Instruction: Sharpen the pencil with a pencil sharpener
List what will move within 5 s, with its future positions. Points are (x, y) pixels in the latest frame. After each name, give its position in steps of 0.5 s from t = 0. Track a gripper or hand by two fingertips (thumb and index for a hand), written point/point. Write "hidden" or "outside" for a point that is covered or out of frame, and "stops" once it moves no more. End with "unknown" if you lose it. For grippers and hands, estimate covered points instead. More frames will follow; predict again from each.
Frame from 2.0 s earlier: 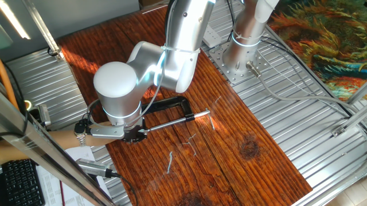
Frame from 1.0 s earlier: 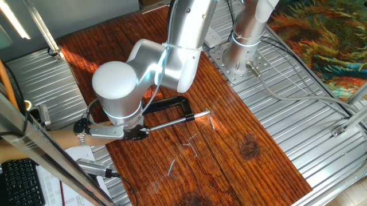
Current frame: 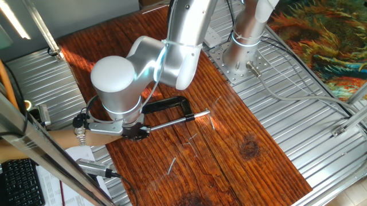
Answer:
pencil sharpener crank handle: (138, 136) (138, 136) (139, 136) (139, 135) (138, 135) (138, 135) (138, 135) (139, 135) (141, 135) (144, 134) (145, 134)
gripper: (137, 139)/(135, 139) (137, 139)/(135, 139) (137, 139)/(135, 139) (137, 139)/(135, 139) (137, 139)/(135, 139) (137, 139)/(135, 139) (137, 139)/(135, 139) (138, 140)/(136, 140) (141, 139)/(139, 140) (147, 138)/(145, 138) (150, 138)/(148, 139)

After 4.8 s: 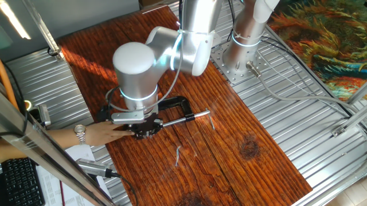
gripper: (149, 136)/(147, 137) (150, 137)/(148, 137) (151, 138)/(149, 138) (152, 138)/(150, 138) (152, 139)/(150, 139) (151, 139)/(149, 139) (148, 141)/(146, 141) (146, 141)/(144, 141) (143, 141)/(142, 141) (140, 141)/(138, 142) (136, 141)/(134, 141)

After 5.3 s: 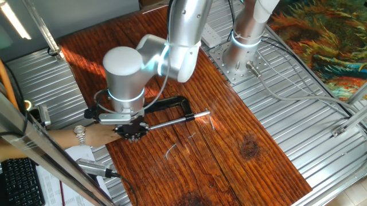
human hand: (111, 123)/(126, 124) (111, 123)/(126, 124) (111, 123)/(126, 124) (111, 123)/(126, 124) (112, 123)/(126, 124) (112, 123)/(125, 124) (112, 123)/(125, 124) (112, 123)/(125, 124) (110, 125)/(123, 127) (86, 148)/(100, 154) (53, 177)/(68, 187)
gripper: (134, 140)/(132, 140) (133, 139)/(131, 139) (132, 138)/(130, 138) (132, 138)/(130, 138) (137, 136)/(135, 136) (144, 135)/(142, 135) (144, 134)/(142, 134) (146, 134)/(141, 134) (148, 134)/(138, 134) (145, 133)/(137, 132) (132, 132)/(132, 132)

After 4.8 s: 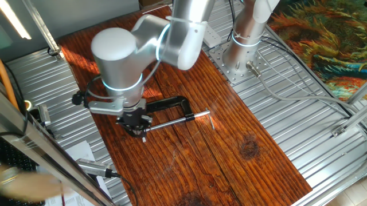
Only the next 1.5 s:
gripper: (138, 132)/(137, 132) (124, 135)/(124, 135) (121, 130)/(121, 130) (114, 117)/(114, 117)

